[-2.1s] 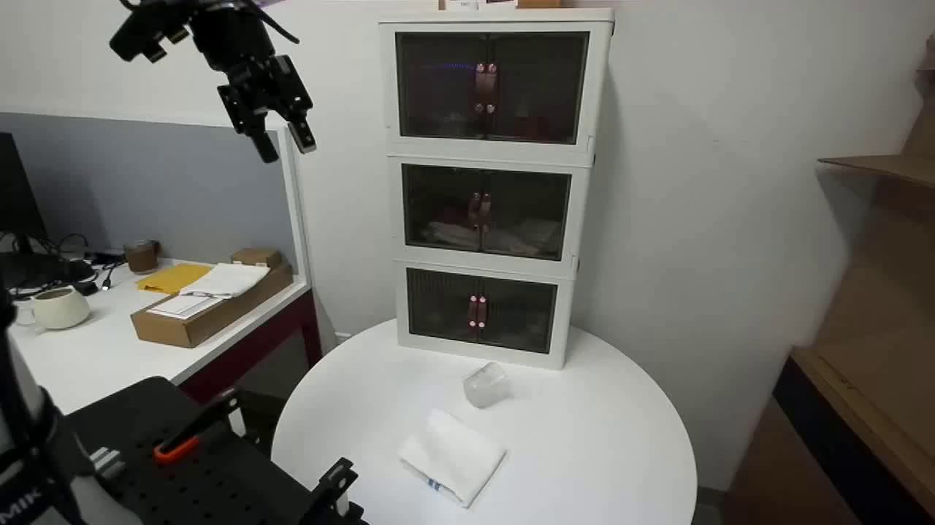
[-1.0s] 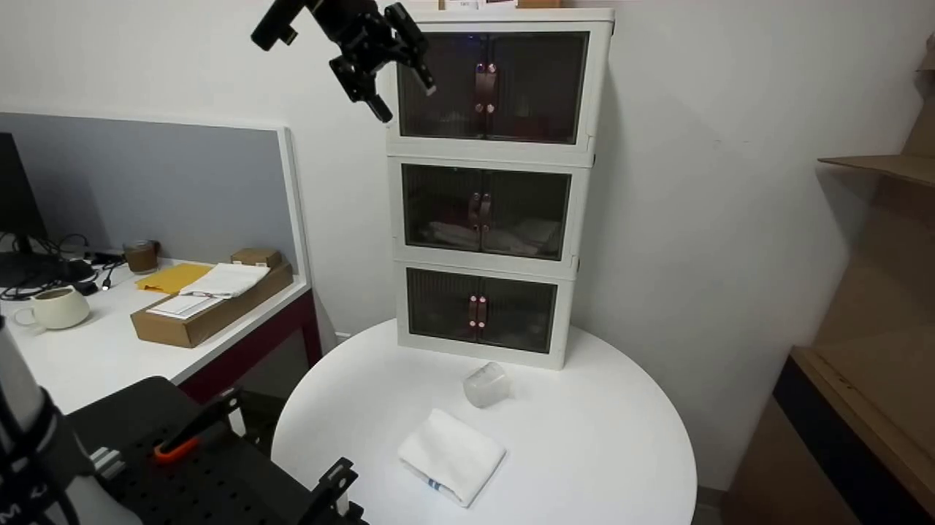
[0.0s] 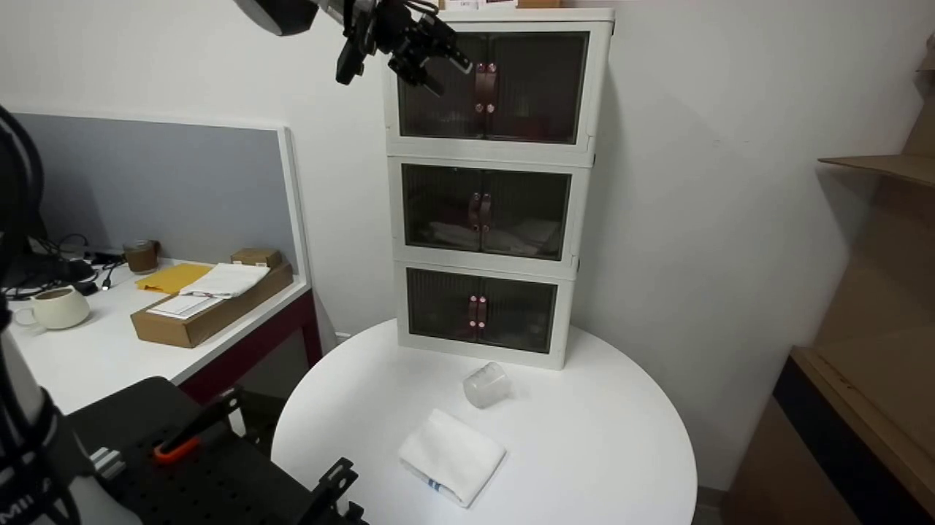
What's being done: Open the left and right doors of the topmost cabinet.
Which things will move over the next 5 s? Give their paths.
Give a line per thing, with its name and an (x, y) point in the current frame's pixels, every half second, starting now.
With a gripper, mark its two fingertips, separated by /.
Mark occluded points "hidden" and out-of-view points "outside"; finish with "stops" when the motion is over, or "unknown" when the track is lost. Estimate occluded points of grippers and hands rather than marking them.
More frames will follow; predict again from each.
gripper: (468, 68)/(444, 90) (481, 62)/(457, 84) (485, 68)/(462, 88) (495, 68)/(472, 88) (502, 67)/(480, 87) (497, 70)/(476, 90) (487, 82)/(463, 102) (493, 70)/(469, 91) (505, 57)/(480, 81) (498, 67)/(483, 81) (486, 79)/(483, 81)

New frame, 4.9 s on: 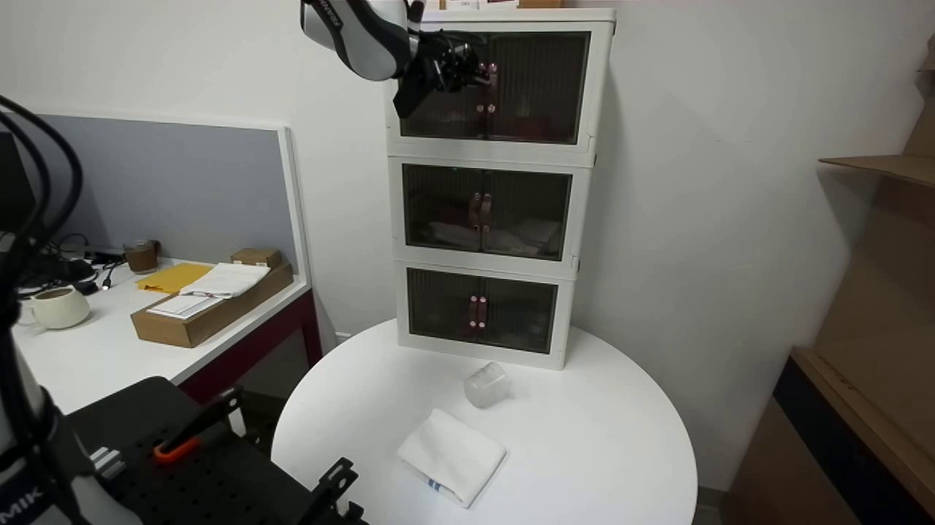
tinted left-hinged cabinet door: (443, 86) (441, 86) (437, 85) (432, 85) (427, 85) (423, 85) stops
gripper: (488, 77)/(483, 82) (483, 80)/(482, 81) (475, 80)/(475, 81) (469, 80)/(459, 91) (469, 63)/(446, 92) (463, 60)/(437, 91) (460, 54)/(433, 82) (453, 50)/(426, 75) (442, 49)/(414, 71) (433, 18)/(399, 42) outside/(389, 18)

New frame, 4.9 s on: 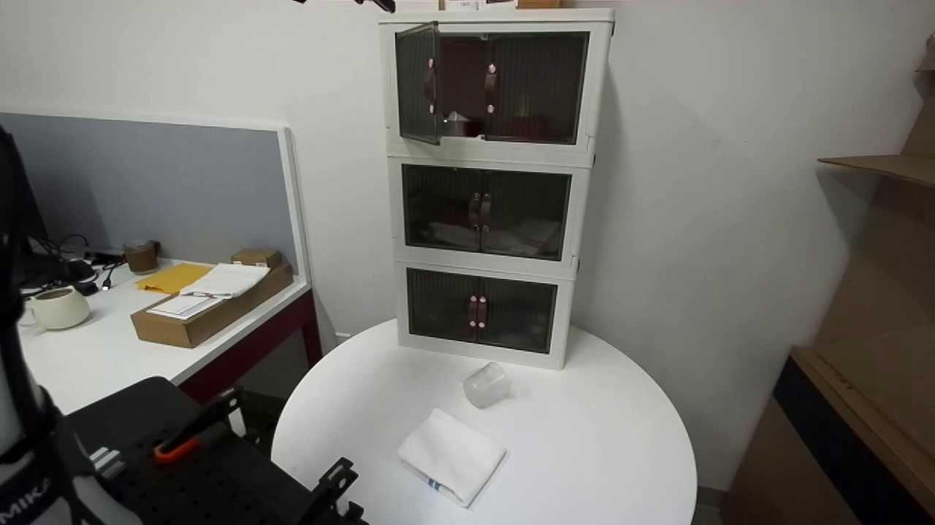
gripper: outside/(394, 5) (405, 7)/(363, 30) outside outside (453, 9)/(401, 14) (438, 37)/(388, 42) (423, 49)/(373, 54) outside outside (455, 23)/(413, 44) (430, 41)/(388, 58)

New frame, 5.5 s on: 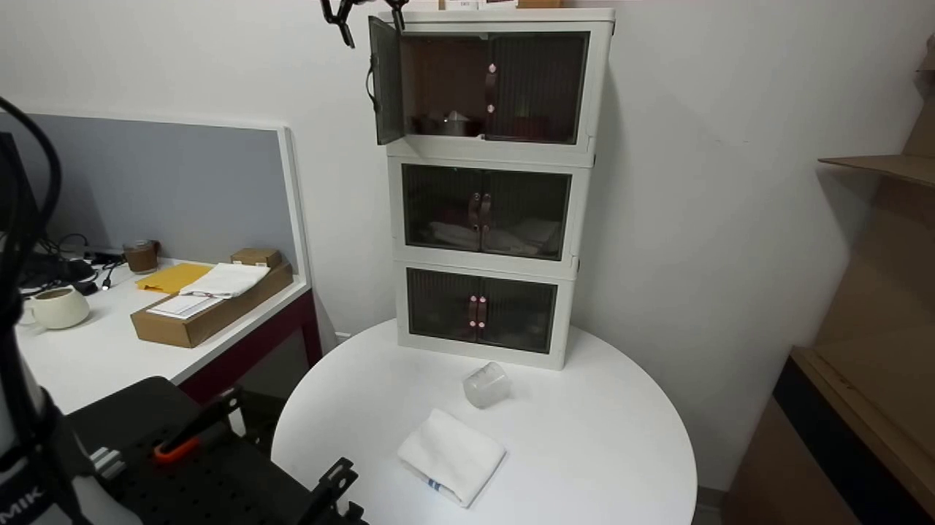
tinted left-hinged cabinet door: (387, 82) (374, 82) stops
gripper: (400, 32)/(357, 46) (386, 14)/(340, 26) outside outside outside (510, 66)/(460, 42) (502, 78)/(457, 52) (485, 90)/(441, 65) (497, 83)/(453, 66) (499, 84)/(458, 71) (494, 90)/(456, 79)

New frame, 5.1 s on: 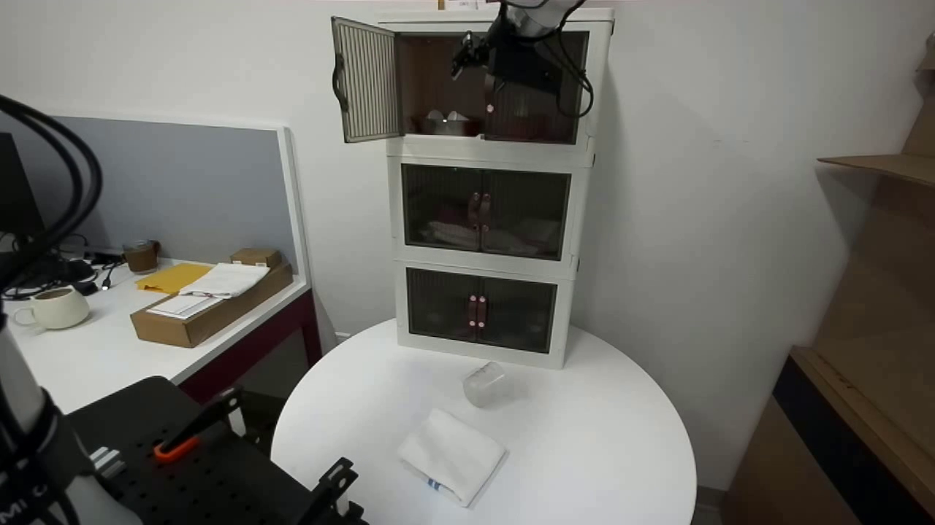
gripper: (492, 90)/(455, 80) (489, 92)/(456, 84) (484, 93)/(471, 89) (482, 93)/(480, 92) (482, 92)/(480, 91) (496, 83)/(482, 78) (523, 59)/(485, 47) outside outside outside outside/(509, 1)

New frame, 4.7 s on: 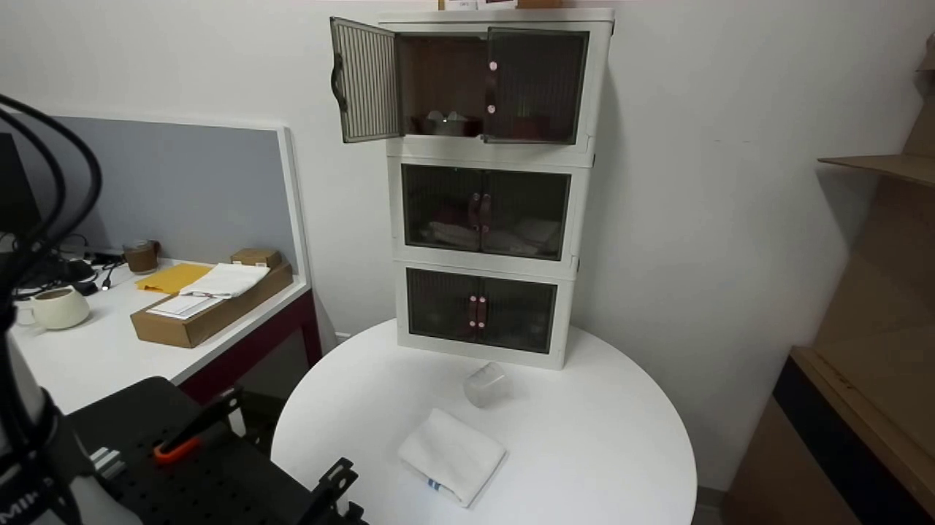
gripper: outside (540, 0)/(511, 1) (530, 30)/(505, 28) (529, 35)/(506, 32) (562, 7)/(538, 11) outside (461, 42)/(436, 23) (485, 65)/(460, 51) (511, 47)/(487, 38) (540, 15)/(516, 15) outside

